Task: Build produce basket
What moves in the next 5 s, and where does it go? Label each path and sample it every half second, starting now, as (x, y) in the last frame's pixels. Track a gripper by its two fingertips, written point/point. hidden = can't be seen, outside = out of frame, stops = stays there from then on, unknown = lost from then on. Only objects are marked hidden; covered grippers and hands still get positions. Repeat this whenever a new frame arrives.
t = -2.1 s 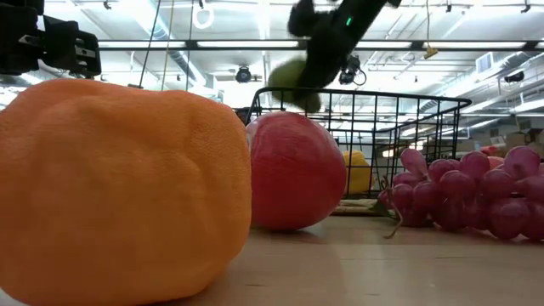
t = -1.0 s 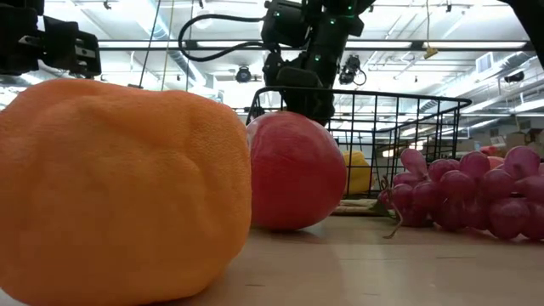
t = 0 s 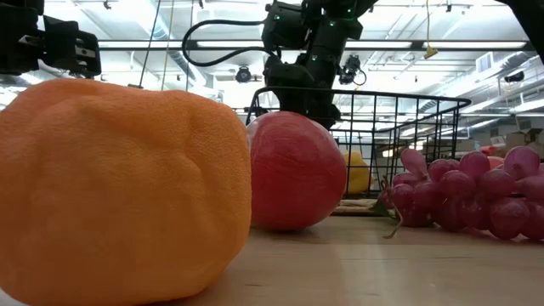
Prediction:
robot's right gripper: (283, 138)/(304, 150) (289, 103)/(306, 118) (325, 48)/(333, 67) (388, 25)/(391, 40) (515, 62)/(506, 73) outside outside outside outside outside outside

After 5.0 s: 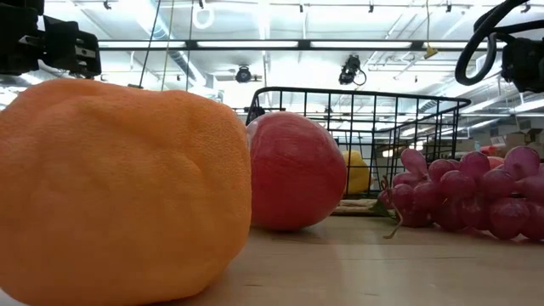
robot's right gripper: outside outside outside outside outside/(437, 61) outside/(319, 3) outside outside outside outside outside/(315, 16)

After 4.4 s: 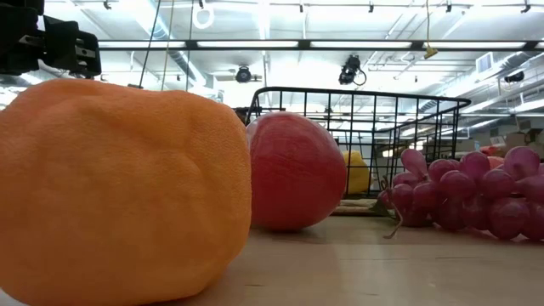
dark red mango: hidden hidden (352, 88) (372, 120) (373, 143) (365, 144) (367, 159) (371, 169) stops
yellow bell pepper: (347, 173) (347, 173) (347, 173) (347, 173) (342, 172) (333, 173) stops
robot's right gripper: outside outside/(314, 6) (353, 67)/(333, 76) (386, 119)/(370, 125) (359, 136)/(362, 140) (348, 134)/(358, 140) (355, 135)/(366, 142) (353, 104)/(363, 114) (356, 50)/(365, 68) (381, 11)/(389, 40) outside/(377, 22)

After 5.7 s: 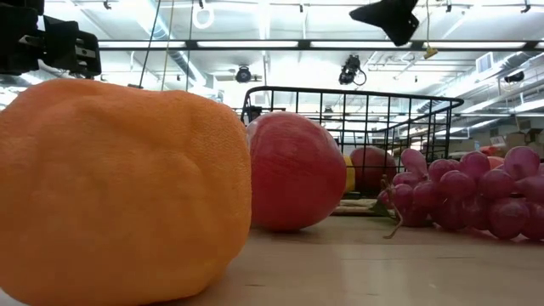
large red apple: (289, 171) (289, 171) (289, 171) (289, 171) (318, 172) (345, 174) (371, 176) (354, 132) (290, 3) hidden hidden
robot's right gripper: outside/(350, 16) outside/(318, 12) outside/(261, 31) (274, 88)/(251, 103) (295, 181)/(265, 167) (309, 187)/(285, 182) (357, 207)/(317, 195) (333, 137)/(304, 159) outside/(253, 34) outside outside

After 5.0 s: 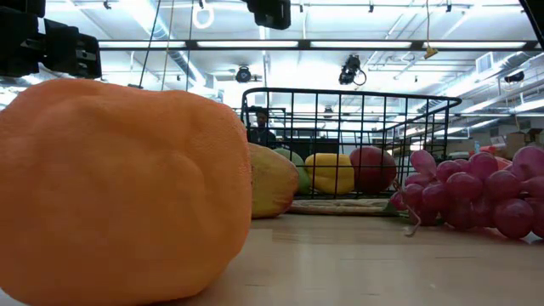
large red apple: hidden (277, 3) (294, 10) (315, 19) (337, 28) (332, 27) (334, 42) (314, 31) (291, 21) (311, 57) (323, 87)
robot's right gripper: outside outside/(246, 14) (284, 18)/(294, 61) (322, 38)/(297, 37) (354, 55)/(303, 41) (353, 56)/(300, 40) (313, 66)/(319, 69) (278, 31)/(320, 67) (243, 9)/(288, 49) (268, 55)/(310, 85) (311, 131)/(358, 141)

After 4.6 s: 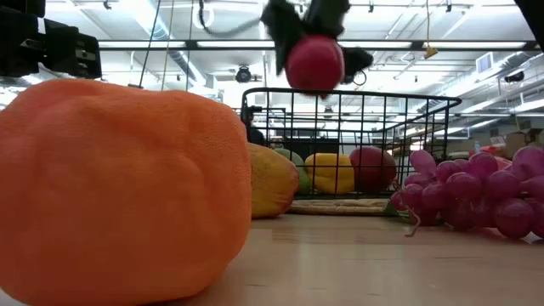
large red apple: (314, 65) (325, 93) (335, 121) (345, 149) (348, 160) (347, 166) (344, 167) stops
robot's left gripper: (77, 36)/(37, 24) (76, 36)/(37, 24) (77, 36)/(37, 24) (76, 36)/(37, 24) (76, 36)/(37, 24) (77, 36)/(37, 24) (77, 36)/(37, 24) (76, 36)/(37, 24) (77, 40)/(37, 29) (77, 47)/(38, 37) (77, 48)/(38, 38)
robot's right gripper: (281, 77)/(324, 100) (319, 141)/(367, 149) (326, 165)/(373, 170) (311, 162)/(355, 172) (308, 162)/(351, 172) (303, 159)/(347, 171) (284, 104)/(326, 120) (232, 9)/(273, 54) outside/(221, 28) outside/(200, 43) outside/(175, 70)

